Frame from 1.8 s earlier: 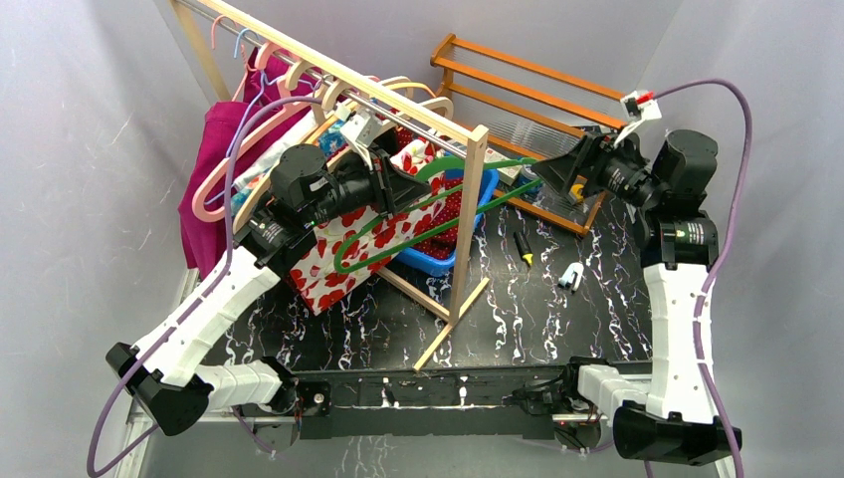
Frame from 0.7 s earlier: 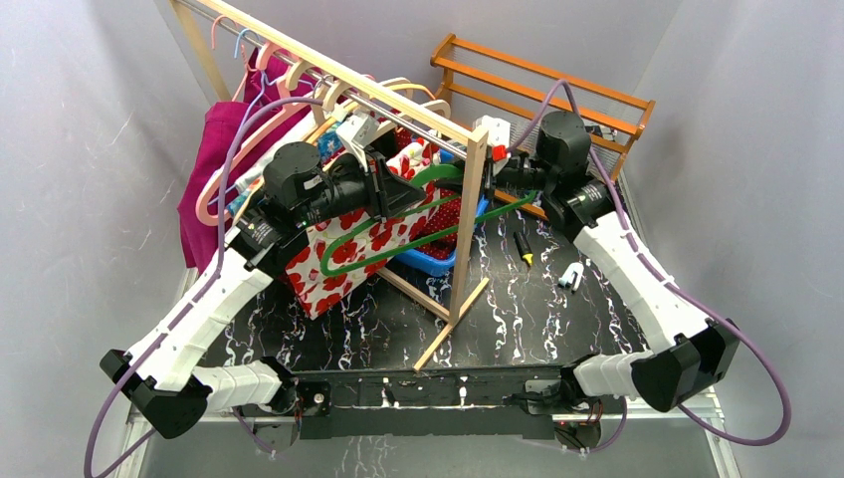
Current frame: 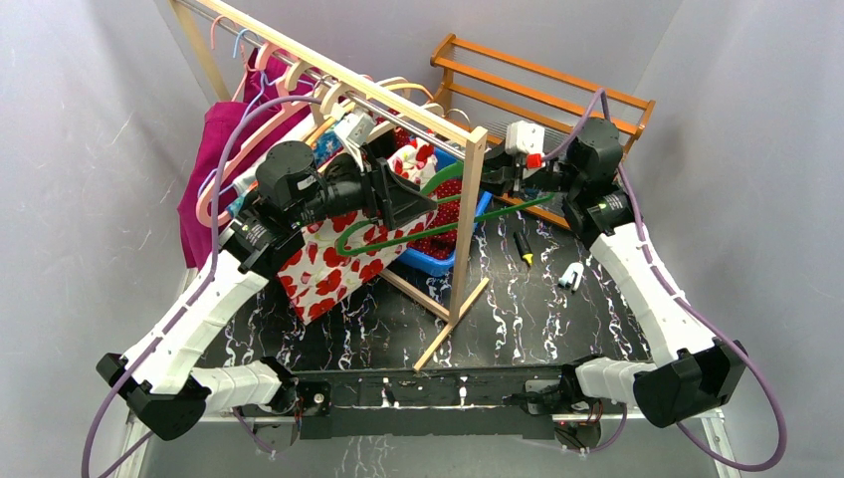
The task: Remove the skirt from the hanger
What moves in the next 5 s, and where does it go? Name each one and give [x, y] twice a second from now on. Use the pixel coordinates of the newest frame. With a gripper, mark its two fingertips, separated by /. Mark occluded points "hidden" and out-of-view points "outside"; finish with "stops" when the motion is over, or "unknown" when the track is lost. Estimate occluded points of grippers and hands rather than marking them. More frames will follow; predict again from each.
green hanger: [442, 213] [438, 243] [434, 255] [434, 238] [434, 221] [431, 226] [429, 222] [434, 220] [441, 216] stops
large beige hanger: [342, 168] [334, 169] [330, 170] [327, 171] [324, 172] [331, 171] stops
robot's left gripper: [420, 190]/[434, 203] [414, 176]/[437, 194] [420, 162]/[439, 175] [427, 166]/[431, 169] [426, 170]/[428, 171] [408, 167]/[425, 184] [432, 176]/[438, 188] [427, 180]/[429, 184] [391, 176]/[403, 203] [375, 172]/[393, 198] [388, 183]/[408, 207]
robot's right gripper: [455, 178]/[456, 168] [448, 201]/[447, 191] [443, 219]/[441, 209] [443, 208]/[443, 199] [441, 203]/[442, 197] [445, 223]/[444, 220] [439, 223]/[438, 220] [438, 212]/[438, 209] [448, 215]/[447, 212] [440, 194]/[440, 191] [453, 208]/[453, 205]

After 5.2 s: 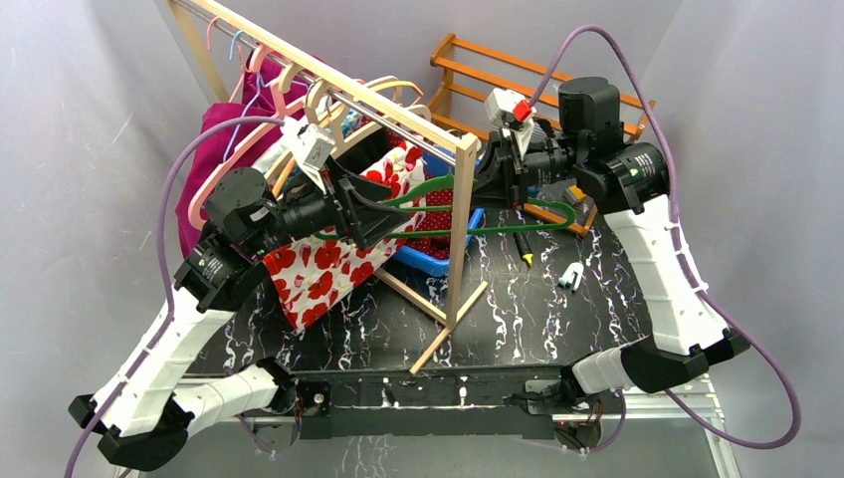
green hanger: [444, 211] [456, 202] [473, 192] [471, 199] [465, 203] [460, 206] [455, 210] [450, 217] [443, 254] [443, 239] [444, 210]
white skirt with red flowers: [344, 239] [352, 229] [365, 218] [355, 226] [357, 225] [358, 224] stops
large beige hanger: [334, 172] [343, 169] [356, 165] stops
wooden clothes rack: [350, 177] [355, 171] [363, 165] stops
robot's left gripper: [392, 193]/[408, 212] [398, 187]/[411, 207] [397, 185]/[413, 206] [391, 189]/[406, 218] [405, 170]/[424, 197] [410, 184]/[422, 204] [407, 199]/[412, 210] [401, 197]/[407, 208] [406, 186]/[407, 188] [407, 198]/[409, 200] [402, 198]/[415, 216]
robot's right gripper: [452, 204]/[452, 201] [463, 190]/[462, 187] [483, 180]/[482, 177] [483, 192]/[482, 190] [479, 192]/[478, 189] [479, 196]/[478, 194] [477, 194]/[474, 180] [480, 187]/[490, 156] [478, 182]/[491, 147] [495, 200]/[527, 189] [488, 204]/[518, 206]

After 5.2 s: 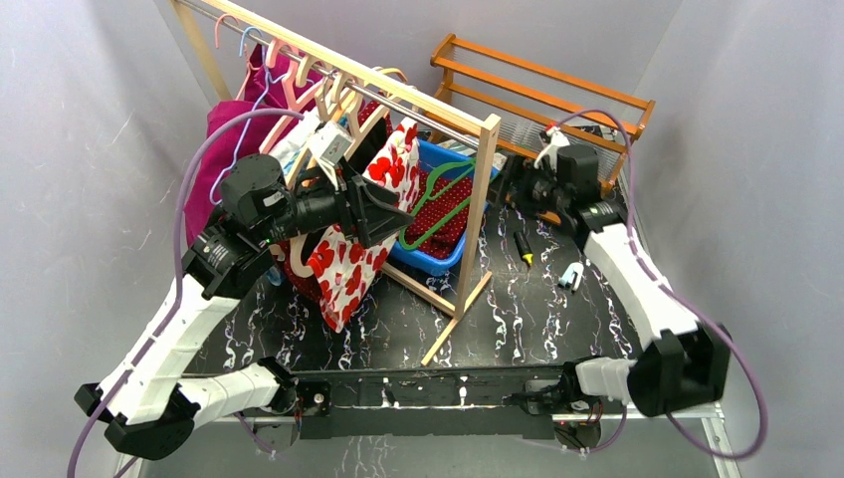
green hanger: [444, 201] [444, 201] [444, 201] [461, 195] [499, 179] [524, 167] [521, 167] [511, 168] [501, 171] stops
robot's left gripper: [399, 200]/[412, 217] [385, 208]/[399, 225] [376, 208]/[389, 228] [375, 207]/[388, 228] [380, 205]/[395, 225] [392, 198]/[412, 214] [402, 188]/[420, 192] [400, 178]/[413, 179] [411, 180]/[412, 181] [398, 173]/[415, 186] [388, 173]/[405, 195]
robot's right gripper: [479, 193]/[509, 198] [449, 169]/[472, 187] [448, 165]/[457, 180] [463, 186]/[465, 190] [485, 196]/[485, 198] [503, 189]/[505, 190] [488, 167]/[489, 165] [485, 177]/[486, 175] [478, 176]/[478, 175] [486, 160]/[485, 161] [498, 149]/[497, 150]

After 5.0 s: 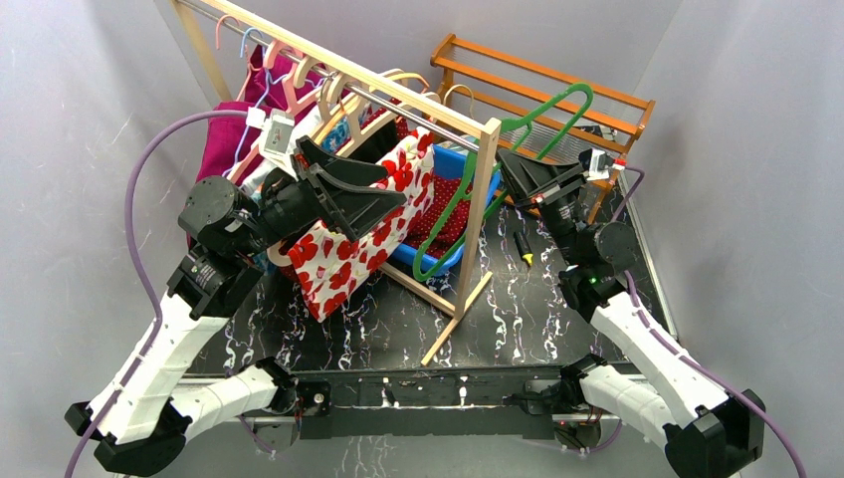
green hanger: [496, 174] [493, 176] [488, 188] [482, 198] [464, 214] [443, 215] [450, 225] [454, 235] [462, 244] [462, 241] [455, 237]
white skirt with red flowers: [361, 227] [361, 227] [362, 227] [361, 227] [362, 224] [365, 222] [365, 223] [374, 220] [389, 214] [396, 209] [412, 218]
large beige hanger: [352, 170] [352, 170] [353, 170] [353, 170] [351, 168] [353, 167] [354, 168] [361, 167] [377, 163] [386, 155] [398, 154]
robot's left gripper: [386, 170]/[403, 194] [387, 170]/[404, 193] [384, 171]/[403, 192] [377, 169]/[401, 188] [324, 170]/[360, 186] [303, 184]/[338, 190] [330, 180]/[349, 184] [357, 176]/[364, 178] [365, 179]/[366, 179] [379, 164]/[380, 164] [391, 166]/[391, 166]
robot's right gripper: [500, 150]/[499, 151] [499, 152]/[497, 153] [494, 168]/[492, 169] [481, 180]/[481, 181] [487, 195]/[497, 195] [508, 235]/[538, 230] [516, 246]/[550, 245] [500, 235]/[534, 234] [494, 238]/[526, 237] [493, 237]/[525, 237] [487, 237]/[518, 236]

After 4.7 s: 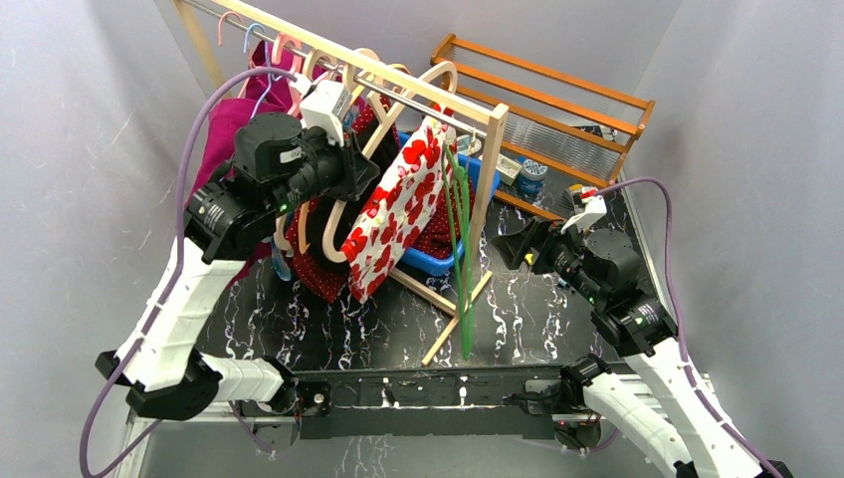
green hanger: [462, 240] [452, 236] [459, 222] [462, 213] [459, 211] [459, 213] [461, 218] [461, 223] [462, 230] [469, 232] [472, 228]
white skirt with red flowers: [397, 209] [418, 222] [428, 212] [427, 216] [425, 226] [427, 229] [427, 232] [425, 234] [423, 236] stops
large beige hanger: [386, 154] [403, 153] [414, 146] [417, 153] [416, 166] [417, 175] [416, 181] stops
robot's left gripper: [375, 167]/[376, 168] [390, 165]/[390, 165] [398, 153]/[399, 153] [410, 152]/[410, 152] [407, 177]/[408, 177] [410, 184]/[410, 184] [410, 195]/[410, 195] [410, 195]/[411, 195] [411, 196]/[411, 196] [409, 196]/[410, 196] [401, 191]/[402, 191]
robot's right gripper: [494, 237]/[526, 237] [487, 237]/[519, 236] [488, 239]/[519, 237] [492, 239]/[524, 238] [497, 219]/[533, 224] [511, 221]/[541, 231] [501, 194]/[515, 198] [479, 181]/[484, 169] [478, 174]/[483, 167] [455, 195]/[458, 188] [460, 186]/[460, 186]

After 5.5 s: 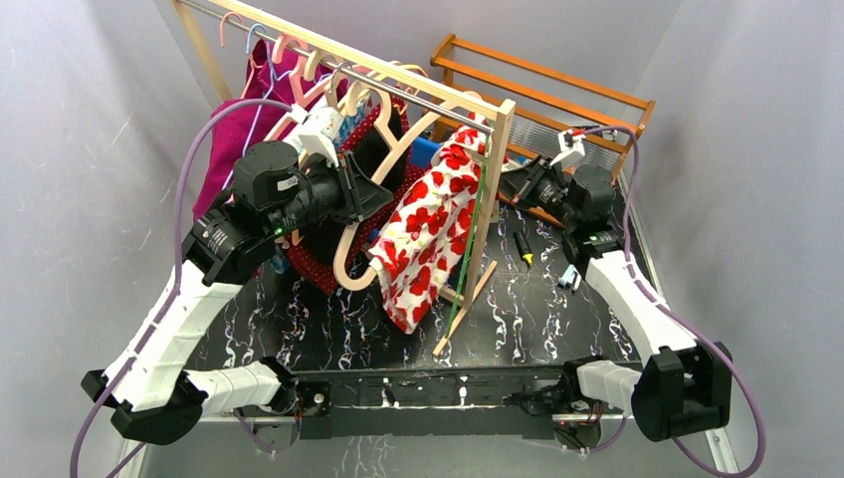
green hanger: [470, 240] [468, 220] [466, 212] [463, 208] [465, 209] [453, 215] [449, 222] [460, 226] [463, 233] [459, 243] [458, 251]
white skirt with red flowers: [430, 231] [445, 208] [478, 200] [533, 157] [485, 111] [463, 122] [459, 126] [452, 92] [441, 109] [430, 166] [430, 186]
large beige hanger: [404, 182] [385, 183] [372, 181] [368, 181] [368, 181] [368, 180] [367, 179] [364, 179] [359, 178] stops
black and yellow marker: [524, 248] [524, 248] [524, 248] hidden [538, 224] stops
robot's left gripper: [388, 193]/[389, 193] [370, 197]/[370, 197] [354, 194]/[355, 194] [353, 198]/[353, 198] [353, 197]/[354, 198] [354, 196]/[355, 196] [352, 194]/[352, 194] [349, 194]/[350, 194] stops
robot's right gripper: [492, 176]/[492, 176] [540, 167]/[540, 167] [567, 114]/[567, 114] [543, 63]/[543, 63] [496, 3]/[496, 3] [467, 76]/[467, 76] outside outside [441, 33]/[441, 33] [442, 120]/[442, 120] [453, 169]/[453, 169]

